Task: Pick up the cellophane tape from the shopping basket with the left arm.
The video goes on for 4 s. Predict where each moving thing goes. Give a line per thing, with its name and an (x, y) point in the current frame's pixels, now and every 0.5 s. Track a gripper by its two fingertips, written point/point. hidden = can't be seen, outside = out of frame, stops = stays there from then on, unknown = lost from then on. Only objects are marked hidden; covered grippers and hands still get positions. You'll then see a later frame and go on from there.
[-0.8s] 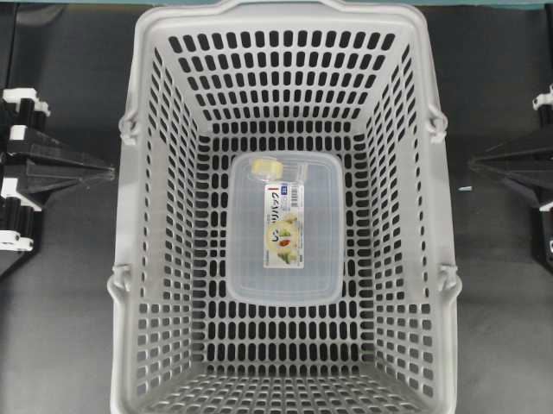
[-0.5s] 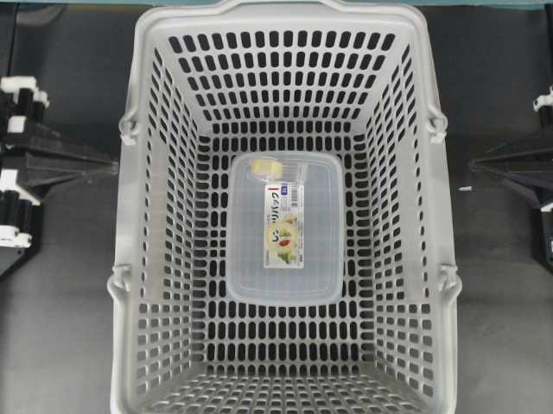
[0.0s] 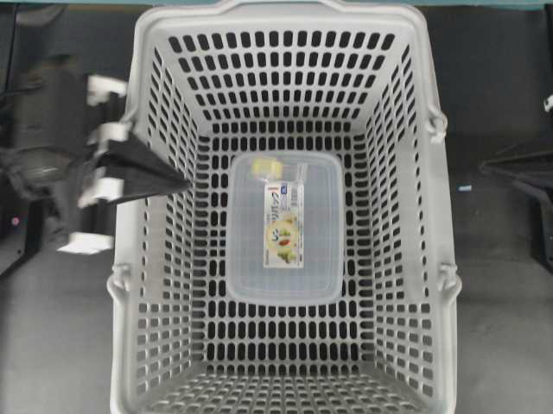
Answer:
yellowish cellophane tape roll: (283, 235) (283, 235) (283, 235) (283, 235) (284, 235) (289, 232) (296, 216) (291, 212) (287, 212)
robot's left gripper: (197, 183)/(196, 190) (260, 193)/(259, 202) (286, 188)/(280, 252) (290, 209)/(283, 268) (287, 210)/(281, 260) (297, 216)/(292, 253) (297, 187)/(292, 232) (293, 187)/(288, 232) (289, 187)/(284, 231)
robot's right gripper: (508, 162)/(507, 149) (511, 202)/(501, 125) (526, 200)/(515, 124) (525, 203)/(513, 126) stops

